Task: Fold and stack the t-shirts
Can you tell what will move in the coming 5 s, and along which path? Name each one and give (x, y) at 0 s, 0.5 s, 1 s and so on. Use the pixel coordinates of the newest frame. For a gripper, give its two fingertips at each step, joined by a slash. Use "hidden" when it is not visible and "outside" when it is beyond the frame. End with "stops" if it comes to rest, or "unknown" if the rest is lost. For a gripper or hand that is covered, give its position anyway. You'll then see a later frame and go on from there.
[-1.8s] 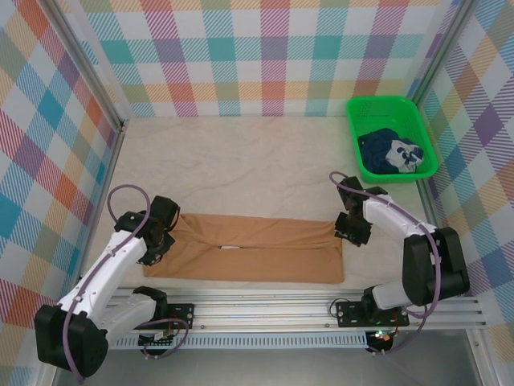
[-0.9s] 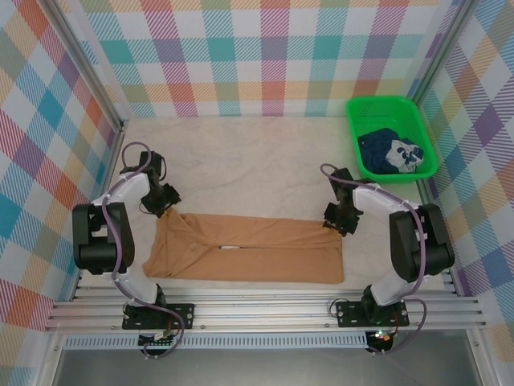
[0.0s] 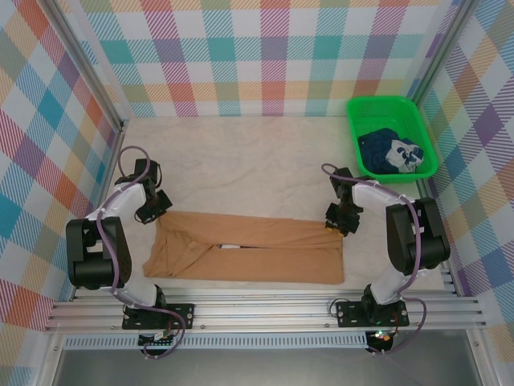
brown t-shirt: (246, 249) (246, 249) (250, 239) (255, 229) stops
robot's left gripper: (158, 214)/(158, 214) (149, 225)/(160, 218) (172, 229)/(180, 222) (182, 225)/(191, 218) (177, 223)/(185, 217) (178, 230)/(185, 226) (176, 229)/(183, 225) (179, 228)/(181, 227) (178, 218)/(178, 218) (170, 220)/(179, 216) (194, 214)/(203, 210)
robot's right gripper: (332, 230)/(338, 233) (331, 222)/(340, 226) (311, 228)/(319, 231) (315, 206)/(321, 209) (310, 194)/(319, 197) (306, 204)/(315, 207) (305, 203)/(314, 206) (305, 203)/(314, 206) (305, 204)/(314, 207) (305, 204)/(314, 207) (300, 201)/(309, 205)

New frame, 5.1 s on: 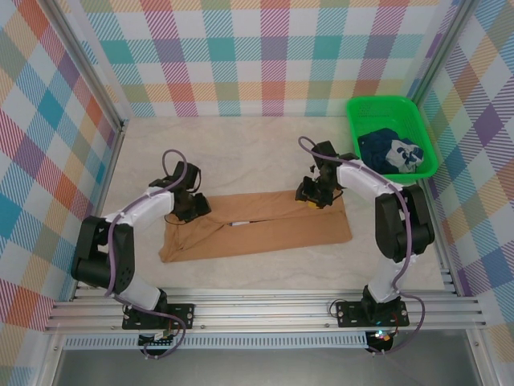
robot's left gripper: (198, 215)/(206, 211) (204, 218)/(207, 216) (204, 219)/(209, 217) (206, 220)/(206, 220) (205, 224)/(205, 224) (201, 223)/(210, 221) (204, 220)/(207, 220) (205, 223)/(206, 223) (207, 245)/(210, 243) (204, 234)/(211, 230) (201, 238)/(209, 234)
robot's right gripper: (299, 201)/(308, 205) (298, 201)/(307, 205) (297, 201)/(307, 205) (294, 192)/(302, 197) (291, 192)/(299, 197) (291, 193)/(299, 198) (291, 194)/(299, 199) (292, 194)/(299, 199) (292, 195)/(299, 200) (293, 201)/(300, 205) (293, 201)/(300, 205)

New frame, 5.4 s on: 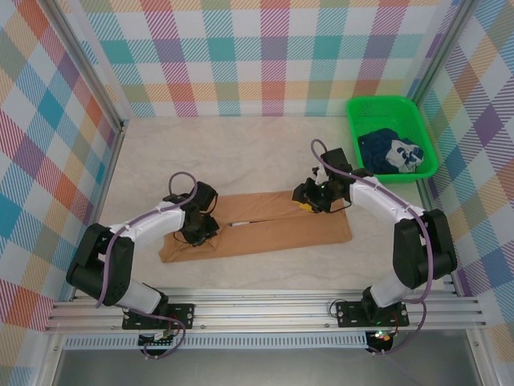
brown t-shirt: (255, 226) (255, 226) (255, 226) (255, 226) (255, 226) (254, 226) (260, 219) (271, 207) (276, 202) (272, 204) (272, 204)
robot's left gripper: (207, 239)/(211, 237) (213, 240)/(213, 239) (217, 250)/(221, 247) (205, 228)/(211, 222) (174, 204)/(177, 200) (163, 218)/(168, 211) (192, 247)/(194, 243) (211, 191)/(213, 189) (247, 147)/(250, 143) (238, 152)/(245, 146) (236, 277)/(247, 273)
robot's right gripper: (293, 201)/(300, 205) (293, 201)/(300, 205) (293, 201)/(300, 206) (297, 201)/(304, 205) (300, 200)/(307, 204) (305, 200)/(312, 204) (315, 201)/(320, 202) (327, 223)/(333, 225) (282, 247)/(289, 252) (295, 220)/(303, 228) (310, 251)/(320, 256)

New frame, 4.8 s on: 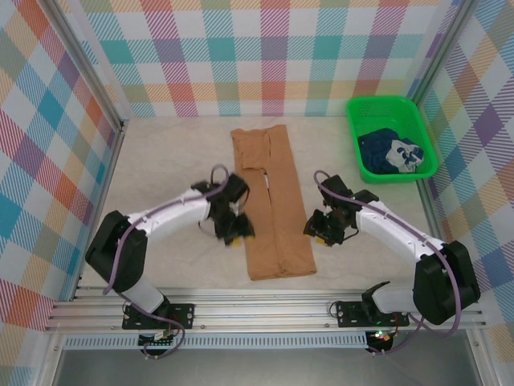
brown t-shirt: (272, 204) (272, 204) (272, 204) (272, 204) (272, 204) (271, 205) (269, 200) (267, 189) (266, 182) (265, 175) (265, 171)
robot's left gripper: (240, 242)/(250, 238) (244, 278)/(253, 273) (246, 277)/(248, 276) (251, 271)/(259, 267) (246, 279)/(255, 275) (247, 280)/(250, 278) (245, 267)/(245, 267) (244, 212)/(244, 212) (238, 178)/(239, 178) (225, 187)/(233, 180) (230, 202)/(232, 199)
robot's right gripper: (307, 235)/(316, 240) (310, 254)/(320, 259) (312, 267)/(322, 272) (311, 269)/(312, 270) (308, 270)/(308, 270) (306, 273)/(306, 273) (301, 266)/(301, 266) (292, 217)/(292, 217) (288, 177)/(288, 177) (293, 177)/(302, 183) (282, 190)/(283, 191)

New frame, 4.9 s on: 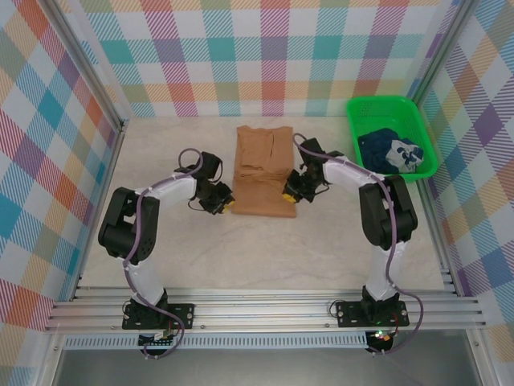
brown t-shirt: (264, 172) (268, 169) (268, 169) (268, 169) (269, 170) (271, 173) (271, 174) (273, 172) (274, 170) (274, 179) (269, 216)
robot's left gripper: (228, 207)/(231, 204) (240, 173)/(240, 173) (237, 167)/(239, 166) (243, 173)/(243, 172) (251, 163)/(251, 163) (231, 185)/(237, 180) (239, 219)/(244, 213) (243, 211)/(244, 209) (244, 208)/(244, 207) (242, 211)/(242, 211) (239, 244)/(240, 244)
robot's right gripper: (285, 197)/(287, 198) (286, 177)/(287, 177) (290, 175)/(292, 177) (290, 175)/(292, 178) (291, 179)/(293, 181) (297, 175)/(305, 183) (299, 214)/(307, 223) (295, 211)/(301, 218) (295, 206)/(301, 211) (297, 218)/(297, 218) (300, 256)/(300, 256)

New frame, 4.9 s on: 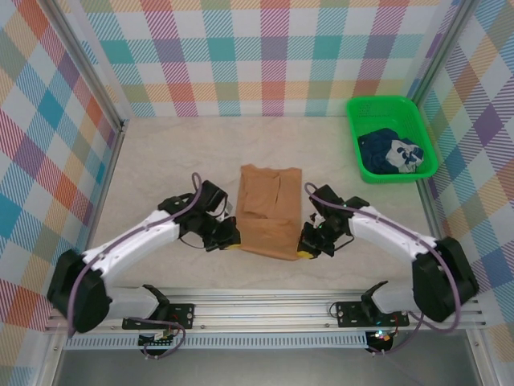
brown t-shirt: (270, 213) (265, 226) (261, 223) (261, 211) (261, 210) (261, 210) (243, 200) (190, 174) (190, 174) (178, 161) (167, 149)
robot's left gripper: (239, 244)/(239, 244) (238, 238)/(239, 238) (228, 219)/(228, 219) (231, 189)/(237, 181) (224, 200)/(229, 194) (237, 211)/(243, 205) (224, 209)/(230, 204) (175, 181)/(181, 174) (186, 198)/(191, 184) (190, 194)/(190, 186) (169, 172)/(169, 166)
robot's right gripper: (300, 254)/(300, 254) (301, 245)/(301, 245) (294, 216)/(294, 217) (286, 183)/(292, 191) (289, 191)/(293, 195) (286, 210)/(292, 215) (266, 200)/(272, 206) (218, 172)/(225, 179) (239, 161)/(247, 170) (270, 181)/(277, 190) (279, 184)/(286, 193)

